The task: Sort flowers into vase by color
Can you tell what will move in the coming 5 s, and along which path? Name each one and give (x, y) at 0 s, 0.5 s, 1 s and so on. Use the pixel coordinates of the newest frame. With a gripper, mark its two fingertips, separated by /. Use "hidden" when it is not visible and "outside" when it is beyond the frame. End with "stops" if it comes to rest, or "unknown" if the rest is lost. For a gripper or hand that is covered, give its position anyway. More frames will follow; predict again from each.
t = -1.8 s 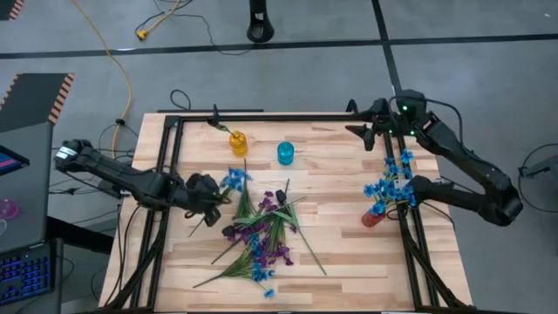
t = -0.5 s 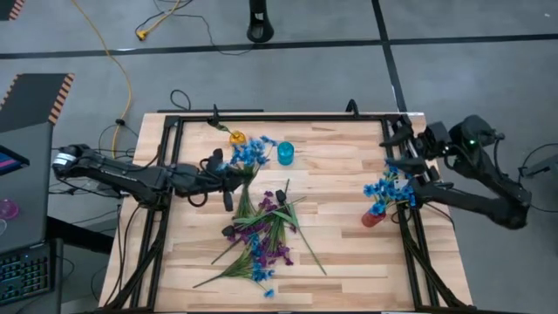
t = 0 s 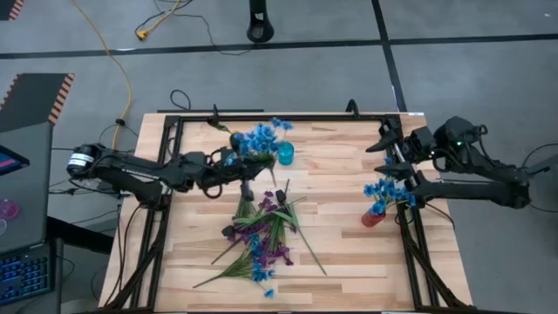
blue flower bunch: (260, 147) (309, 131) (323, 132) (331, 133) (328, 134) (325, 135) (326, 136) (325, 138) (336, 136) (364, 125) (388, 101)
robot's left gripper: (274, 157)/(274, 158) (318, 143)/(318, 144) (334, 142)/(334, 143) (333, 140)/(334, 146) (334, 150)/(335, 155) (334, 142)/(335, 147) (335, 146)/(335, 151) (334, 148)/(335, 153) (334, 146)/(335, 154) (323, 137)/(325, 153) (316, 148)/(317, 162)
robot's right gripper: (372, 168)/(364, 150) (360, 168)/(352, 150) (347, 166)/(341, 148) (332, 164)/(327, 146) (335, 162)/(330, 144) (331, 168)/(325, 151) (329, 168)/(324, 151) (325, 165)/(322, 155) (329, 158)/(329, 157) (353, 142)/(352, 140) (372, 120)/(373, 118)

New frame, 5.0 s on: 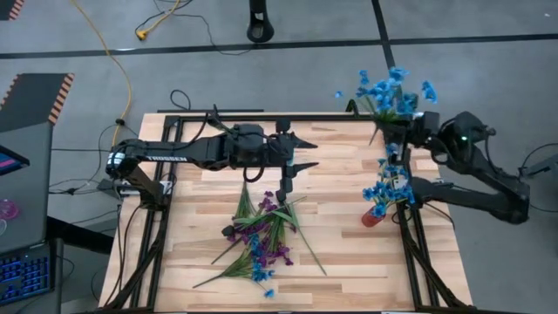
blue flower bunch: (388, 101) (415, 104) (423, 110) (413, 111) (407, 115) (397, 118) (394, 120) (391, 122) (394, 128) (389, 141) (384, 147)
robot's left gripper: (316, 148)/(317, 162) (309, 161)/(309, 166) (307, 171)/(307, 171) (305, 178)/(305, 178) stops
robot's right gripper: (372, 120)/(373, 118) (397, 123)/(398, 122) (404, 133)/(405, 131) (400, 136)/(400, 134) (393, 138)/(393, 136) (384, 143)/(384, 142) (379, 149)/(379, 148) (383, 146)/(382, 145) (380, 152)/(379, 150) (376, 163)/(375, 162) (370, 176)/(369, 175)

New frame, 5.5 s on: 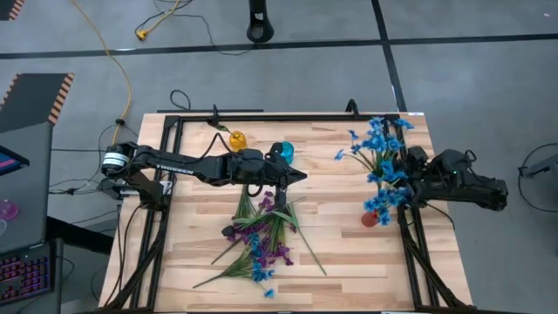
blue flower bunch: (378, 153) (372, 158) (366, 162) (364, 164) (361, 167) (363, 172) (366, 178) (361, 180) (357, 172) (359, 165) (360, 158)
blue flower bunch: (386, 196) (386, 194) (385, 195) (385, 195) (385, 194) (385, 197) (386, 199) (385, 201) (379, 196) (375, 192) (372, 189)
red vase: (373, 216) (373, 216) (372, 215) (372, 215) (374, 215) (373, 213) (372, 211) (367, 207) (365, 200) (367, 190) (368, 185)
robot's right gripper: (373, 174)/(372, 172) (370, 177)/(369, 176) (365, 180)/(364, 179) (363, 181)/(363, 180) (362, 184)/(362, 183) (364, 191)/(364, 189) (365, 192)/(365, 190) (359, 193)/(358, 191) (356, 183)/(356, 181) (356, 174)/(356, 173) (357, 170)/(357, 168)

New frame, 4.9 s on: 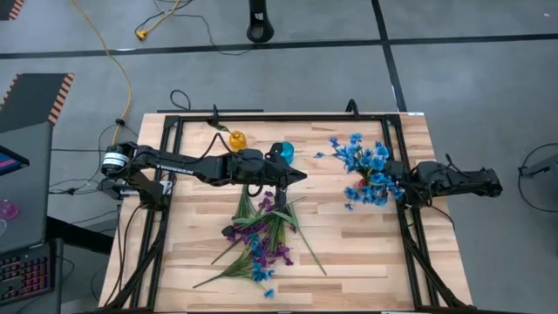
blue flower bunch: (360, 159) (360, 154) (360, 150) (361, 145) (365, 143) (368, 143) (370, 143) (373, 141) stops
blue flower bunch: (372, 189) (372, 185) (370, 182) (367, 177) (367, 175) (370, 176) (374, 176) (376, 173) (375, 168) stops
robot's right gripper: (356, 171)/(357, 169) (357, 166)/(358, 164) (357, 165)/(358, 163) (358, 164)/(360, 158) (358, 165)/(361, 157) (361, 164)/(365, 156) (365, 163)/(369, 153) (371, 160)/(376, 149) (377, 155)/(381, 145) (394, 150)/(397, 140) (395, 163)/(395, 152)

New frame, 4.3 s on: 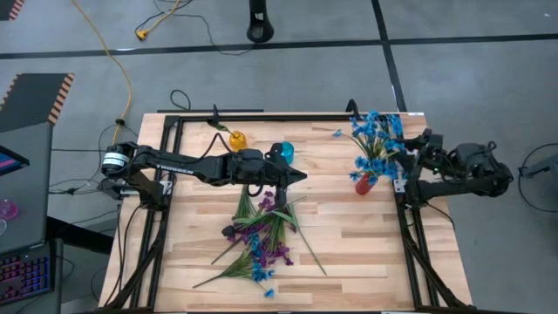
robot's left gripper: (306, 176)/(306, 176) (306, 177)/(306, 177) (304, 181)/(305, 186) (294, 201)/(298, 204) (296, 224)/(301, 223) (302, 242)/(308, 240) (297, 240)/(303, 237) (296, 231)/(302, 227) (294, 225)/(300, 221) (297, 223)/(298, 222) (299, 223)/(299, 222)
robot's right gripper: (387, 151)/(391, 141) (395, 159)/(396, 148) (394, 163)/(395, 152) stops

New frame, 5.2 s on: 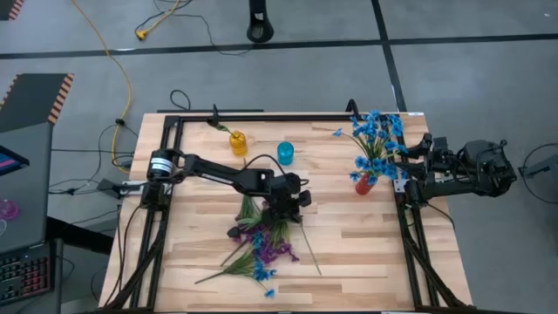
black tulip: (300, 221) (300, 219) (301, 220) (301, 221) (301, 222) (301, 222) (301, 222) (299, 222) (300, 224) (306, 196) (312, 168)
robot's left gripper: (300, 222)/(300, 221) (300, 221)/(300, 221) (299, 220)/(299, 221) (297, 217)/(299, 219) (299, 223)/(301, 226) (298, 222)/(302, 229) (296, 225)/(300, 232) (297, 226)/(300, 232) (299, 230)/(299, 230) (306, 218)/(306, 218) (303, 175)/(303, 175)

